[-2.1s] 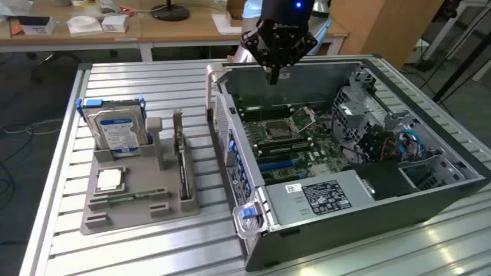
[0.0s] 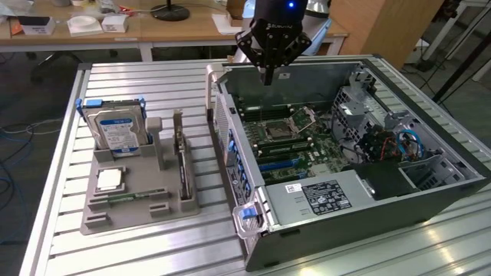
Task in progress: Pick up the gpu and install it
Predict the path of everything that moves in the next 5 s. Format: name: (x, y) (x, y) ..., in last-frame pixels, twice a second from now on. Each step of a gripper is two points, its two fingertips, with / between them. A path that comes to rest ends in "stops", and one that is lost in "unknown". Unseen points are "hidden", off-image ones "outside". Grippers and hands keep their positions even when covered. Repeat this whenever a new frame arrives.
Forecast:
gripper: (265, 83)/(265, 83) (263, 83)/(263, 83) (261, 83)/(261, 83) (260, 84)/(259, 84) (258, 84)/(257, 84) (256, 84)/(255, 84) (254, 84)/(253, 84) (252, 84)/(251, 84) (250, 85)/(250, 85) (248, 85)/(248, 85) (246, 85)/(246, 85)

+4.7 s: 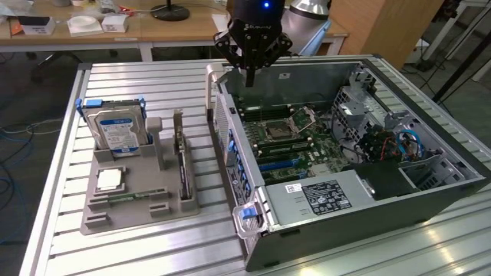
gripper: (247, 85)/(247, 85) (245, 85)/(245, 85) (243, 85)/(242, 85) (241, 86)/(240, 86) (238, 86)/(238, 86) (234, 86)/(234, 86) (232, 86)/(231, 86) (229, 87)/(229, 87) (226, 87)/(226, 87) (223, 87)/(223, 87) (219, 88)/(218, 88)

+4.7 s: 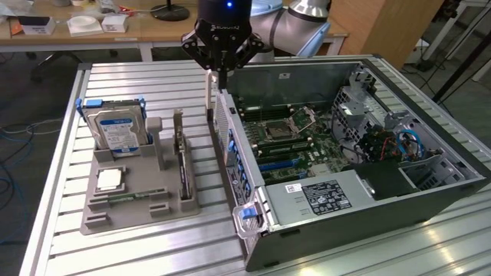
gripper: (221, 87)/(221, 87) (217, 88)/(217, 88) (213, 88)/(213, 88) (210, 88)/(209, 88) (206, 89)/(206, 89) (200, 89)/(200, 89) (192, 90)/(192, 90) (183, 91)/(182, 91) stops

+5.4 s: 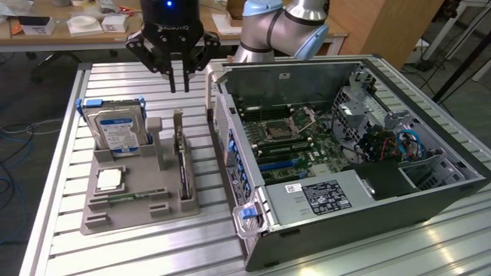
gripper: (182, 91)/(178, 91) (188, 90)/(172, 91) (190, 90)/(170, 91) (190, 90)/(170, 91) (190, 92)/(169, 93) (190, 96)/(169, 97) (190, 101)/(169, 102) (189, 108)/(169, 109) (189, 115)/(168, 116) (187, 121)/(167, 123) (187, 124)/(167, 126)

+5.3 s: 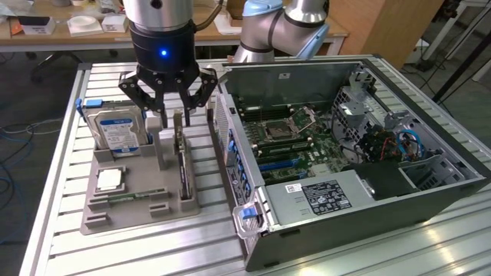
gripper: (187, 124)/(167, 126) (187, 127)/(167, 128) (187, 130)/(167, 132) (187, 134)/(168, 136) (188, 138)/(168, 140) (188, 142)/(169, 143) (188, 146)/(170, 148) (189, 150)/(170, 152) stops

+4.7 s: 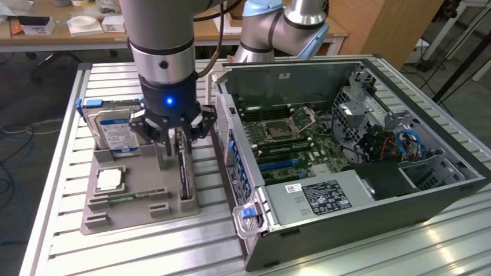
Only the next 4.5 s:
gripper: (189, 152)/(171, 153) (189, 155)/(171, 157) (190, 158)/(172, 160) (190, 161)/(173, 163) (192, 163)/(175, 165) (191, 165)/(173, 167) stops

